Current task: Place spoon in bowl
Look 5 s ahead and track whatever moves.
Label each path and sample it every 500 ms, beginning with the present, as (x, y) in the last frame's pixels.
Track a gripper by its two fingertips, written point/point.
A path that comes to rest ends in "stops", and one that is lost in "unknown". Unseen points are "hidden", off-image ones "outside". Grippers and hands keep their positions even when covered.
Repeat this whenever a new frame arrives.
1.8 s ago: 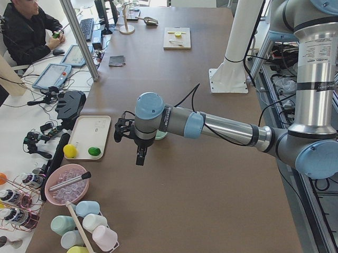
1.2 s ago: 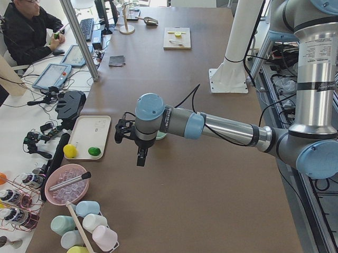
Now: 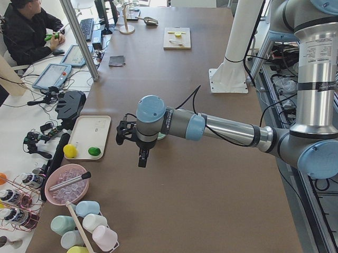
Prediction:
robot's left gripper: (142, 164)/(146, 145) (141, 162)/(145, 143) (141, 162)/(145, 143) (141, 162)/(145, 143) (138, 156)/(143, 138) (134, 146)/(140, 129) (138, 147)/(142, 131) (143, 143)/(147, 128) (151, 143)/(154, 129) (154, 145)/(157, 132) (156, 136)/(156, 135)
robot's right gripper: (170, 8)/(170, 4) (170, 8)/(170, 4) (170, 7)/(170, 4) (170, 7)/(170, 4) (170, 7)/(170, 4) (170, 7)/(170, 4) (169, 7)/(168, 3) (162, 7)/(159, 3) (163, 16)/(159, 12) (164, 22)/(159, 18) (166, 26)/(161, 22)

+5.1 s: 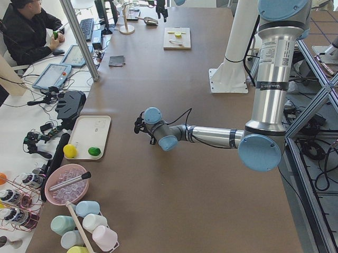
robot's left gripper: (156, 133)/(156, 133) (149, 108)/(149, 107) (148, 89)/(148, 88) (158, 81)/(157, 81) (161, 80)/(161, 79) (162, 79)/(162, 79) (161, 81)/(161, 74) (160, 80)/(159, 70) stops
robot's right gripper: (167, 26)/(161, 23) (169, 30)/(164, 26) (168, 31)/(167, 26) (166, 30)/(168, 24) (167, 32)/(170, 26) (171, 36)/(173, 30) (172, 39)/(174, 33) (173, 41)/(176, 35) (173, 42)/(175, 36) (171, 44)/(174, 38) (170, 44)/(173, 39)

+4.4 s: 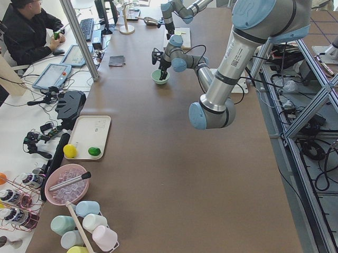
robot's left gripper: (160, 80)/(160, 70) (160, 80)/(160, 70) (160, 80)/(160, 70) (159, 83)/(160, 73) (158, 82)/(159, 72) (156, 82)/(158, 72) (156, 82)/(157, 72) (155, 83)/(157, 72) (153, 84)/(154, 74) (143, 96)/(146, 86) (131, 121)/(138, 109)
robot's right gripper: (171, 44)/(174, 38) (170, 44)/(173, 39) (172, 43)/(175, 37) (173, 44)/(176, 39) (173, 45)/(176, 39) (173, 45)/(176, 40) (174, 45)/(176, 42) (174, 44)/(175, 43) (173, 42)/(174, 41) (168, 42)/(169, 41) (163, 43)/(163, 42)

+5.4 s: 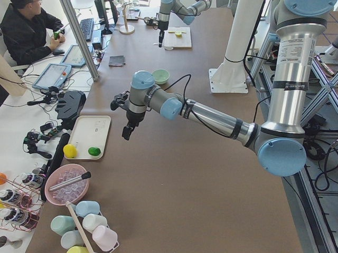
white spoon: (165, 47) (161, 57) (158, 66) (156, 73) (156, 76) stops
robot's left gripper: (127, 140)/(136, 128) (128, 153)/(138, 139) (128, 158)/(138, 143) (128, 159)/(138, 144) (128, 158)/(138, 143) (129, 156)/(139, 141) (132, 156)/(142, 141) (135, 159)/(144, 144) (140, 172)/(148, 155) (145, 180)/(150, 162) (146, 178)/(149, 159)
robot's right gripper: (160, 50)/(160, 50) (155, 63)/(155, 62) (148, 71)/(148, 70) (152, 74)/(152, 73) (151, 66)/(152, 61) (155, 40)/(154, 36) (161, 19)/(158, 15) (162, 7)/(161, 4) (166, 8)/(164, 5) (173, 7)/(172, 4) (175, 5)/(174, 1)

